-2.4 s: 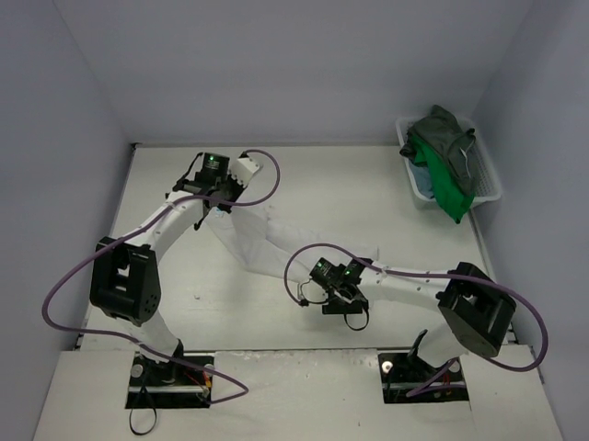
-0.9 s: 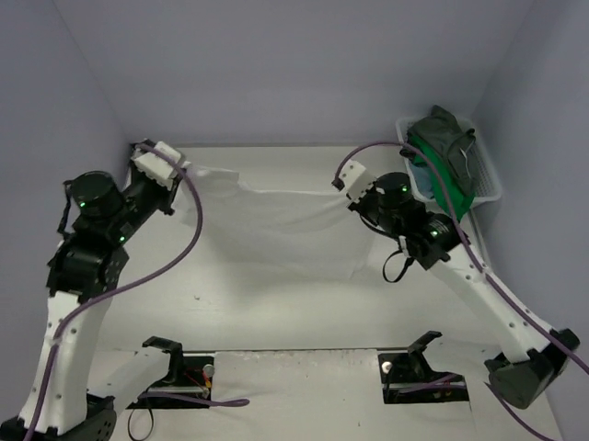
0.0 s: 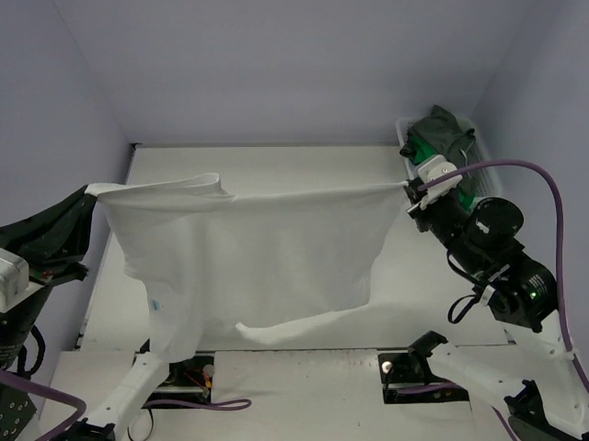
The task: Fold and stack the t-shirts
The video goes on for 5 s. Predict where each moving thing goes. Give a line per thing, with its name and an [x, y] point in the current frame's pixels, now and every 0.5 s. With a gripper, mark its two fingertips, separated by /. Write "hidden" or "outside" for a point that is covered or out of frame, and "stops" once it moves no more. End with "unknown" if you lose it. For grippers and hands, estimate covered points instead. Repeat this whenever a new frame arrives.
white t-shirt: [247, 259] [262, 252] [279, 243] [294, 234] [283, 225] [272, 216] [279, 241] [281, 258] [270, 236] [293, 185] [303, 164]
left gripper: [87, 186]/[96, 197] [129, 180]/[135, 188] [176, 173]/[180, 177] [221, 166]/[224, 167] [190, 159]/[194, 162] [158, 151]/[164, 158] [190, 152]/[194, 159] [132, 232]/[133, 247] [183, 119]/[185, 127] [235, 72]/[238, 76] [232, 114]/[234, 118]
right gripper: [405, 187]/[408, 182] [389, 187]/[392, 181] [369, 186]/[371, 182] [349, 185]/[351, 182] [377, 184]/[379, 180] [406, 183]/[407, 177] [401, 194]/[405, 189] [424, 212]/[428, 203] [375, 163]/[378, 157] [368, 123]/[369, 119] [372, 147]/[374, 143]

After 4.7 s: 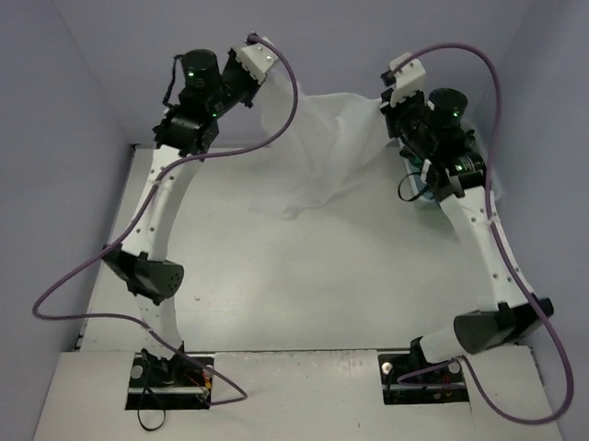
white t-shirt: [318, 149] [290, 179] [290, 217] [290, 258] [287, 281] [281, 262] [290, 257] [294, 251] [303, 227] stops
left gripper: [259, 81]/[260, 85] [207, 144]/[210, 149] [172, 156]/[175, 164] [123, 211]/[126, 224] [137, 236]/[141, 247] [167, 151]/[171, 155] [217, 169]/[219, 171] [241, 168]/[243, 170] [245, 148]/[247, 150] [223, 127]/[247, 143] [200, 106]/[246, 137]
right gripper: [382, 108]/[384, 104] [364, 183]/[366, 179] [391, 198]/[393, 193] [418, 203]/[422, 196] [425, 206]/[429, 198] [376, 197]/[378, 194] [354, 193]/[356, 190] [352, 186]/[353, 183] [354, 168]/[357, 166] [347, 169]/[359, 163] [338, 172]/[361, 160]

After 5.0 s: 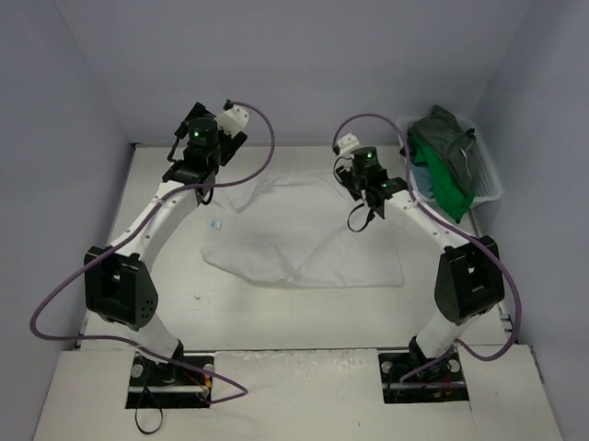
white t-shirt: [304, 230] [304, 230] [304, 230] [304, 230] [306, 234] [309, 240] stops
left gripper: [198, 104]/[246, 136] [212, 145]/[252, 182] [226, 176]/[259, 210] [240, 194]/[269, 216] [235, 211]/[264, 233] [227, 236]/[256, 256] [237, 167]/[263, 201] [248, 174]/[273, 197] [249, 172]/[273, 192] stops
right gripper: [338, 172]/[361, 160] [329, 210]/[342, 201] [331, 228]/[334, 225] [327, 232]/[330, 229] [332, 242]/[335, 239] [340, 254]/[343, 252] [332, 234]/[335, 231] stops

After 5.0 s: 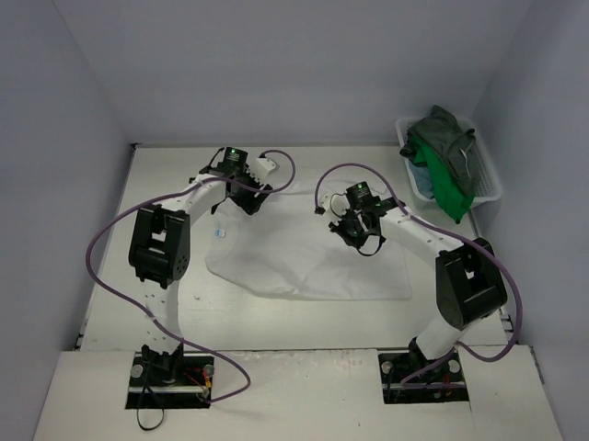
left gripper: [247, 170]/[271, 188] [253, 177]/[271, 192] [256, 186]/[260, 189] [259, 175]/[262, 178] [262, 163]/[265, 166] [255, 144]/[269, 156] [243, 128]/[269, 150] [237, 132]/[264, 157] [230, 149]/[259, 179] [253, 222]/[271, 257] [249, 245]/[264, 282]

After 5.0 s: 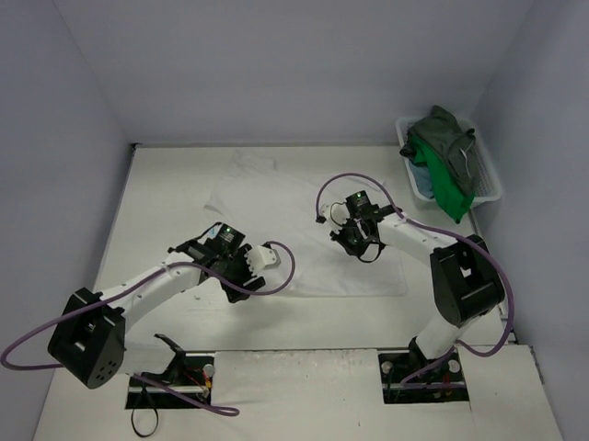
white t-shirt: [302, 233] [302, 233] [303, 230] [305, 226] stops
left gripper: [248, 245]/[264, 282] [256, 243]/[270, 272] [260, 235]/[264, 244] [264, 208]/[275, 231] [255, 185]/[276, 215] [252, 210]/[272, 247] [269, 235]/[281, 274] [279, 230]/[291, 267] [279, 250]/[281, 258] [268, 226]/[270, 230] [252, 243]/[255, 246]

